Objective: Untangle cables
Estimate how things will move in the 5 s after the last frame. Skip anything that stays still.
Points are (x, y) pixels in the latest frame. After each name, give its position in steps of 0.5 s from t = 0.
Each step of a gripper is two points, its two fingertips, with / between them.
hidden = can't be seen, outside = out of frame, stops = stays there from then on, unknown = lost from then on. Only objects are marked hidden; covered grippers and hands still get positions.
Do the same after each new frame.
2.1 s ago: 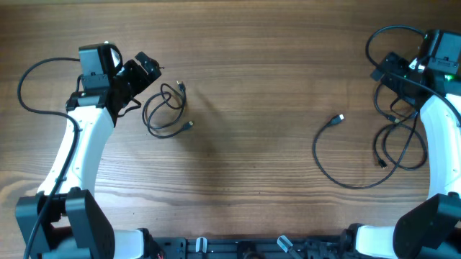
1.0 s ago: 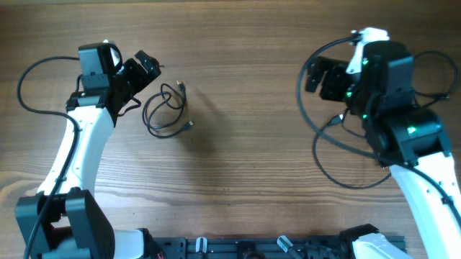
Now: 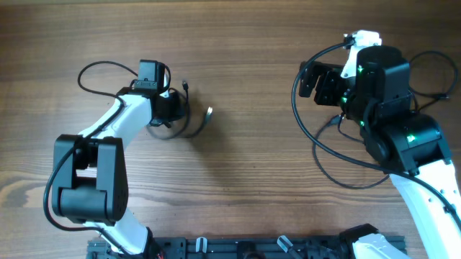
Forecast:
small coiled black cable: (179, 116) (225, 86) (286, 117) (287, 119) (273, 117) (259, 115) stops
robot's left gripper: (175, 113)/(177, 112) (222, 83)/(222, 83) (290, 115)/(290, 115) (292, 117)/(292, 117) (276, 119)/(305, 115) (259, 103)/(287, 94) (231, 104)/(256, 89) (216, 103)/(239, 85) (183, 114)/(200, 89) stops
robot's right gripper: (302, 66)/(343, 70) (306, 68)/(347, 72) (315, 69)/(358, 73) (315, 69)/(358, 73) (315, 69)/(358, 73) (315, 69)/(358, 73) (315, 69)/(358, 73) (295, 70)/(334, 75) (277, 71)/(310, 80) (239, 93)/(265, 96) (250, 104)/(260, 105)

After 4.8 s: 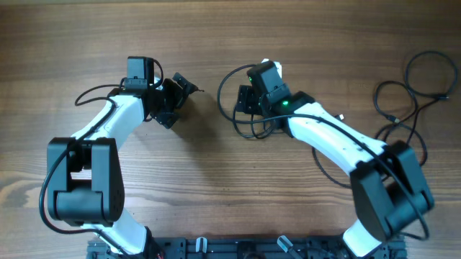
small coiled black cable: (258, 115) (266, 111) (309, 88) (316, 85) stops
robot's right gripper: (242, 97)/(267, 99) (265, 100)/(265, 100) (329, 79)/(333, 81) (295, 82)/(325, 92) (290, 83)/(320, 92) (290, 83)/(320, 92) (303, 61)/(336, 69) (335, 75)/(373, 76) (339, 123)/(378, 127) (340, 132)/(375, 126) (335, 131)/(371, 121)

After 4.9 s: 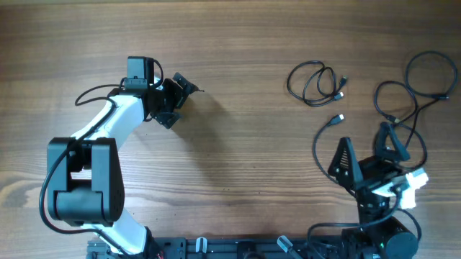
robot's left gripper: (181, 114)/(197, 88) (181, 114)/(197, 88) (181, 114)/(197, 88) (181, 114)/(197, 88) (181, 114)/(197, 88) (181, 114)/(197, 88) (217, 97)/(240, 79) (203, 127)/(230, 110) (179, 140)/(200, 131) (170, 141)/(188, 138) (154, 141)/(179, 140)
robot's right gripper: (345, 136)/(383, 122) (319, 136)/(356, 130) stops

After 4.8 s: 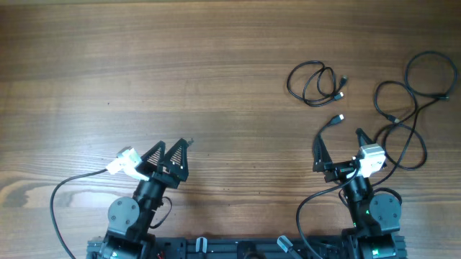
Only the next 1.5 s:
robot's left gripper: (163, 142)/(183, 140) (141, 136)/(177, 141) (132, 136)/(170, 139) (115, 138)/(153, 136)

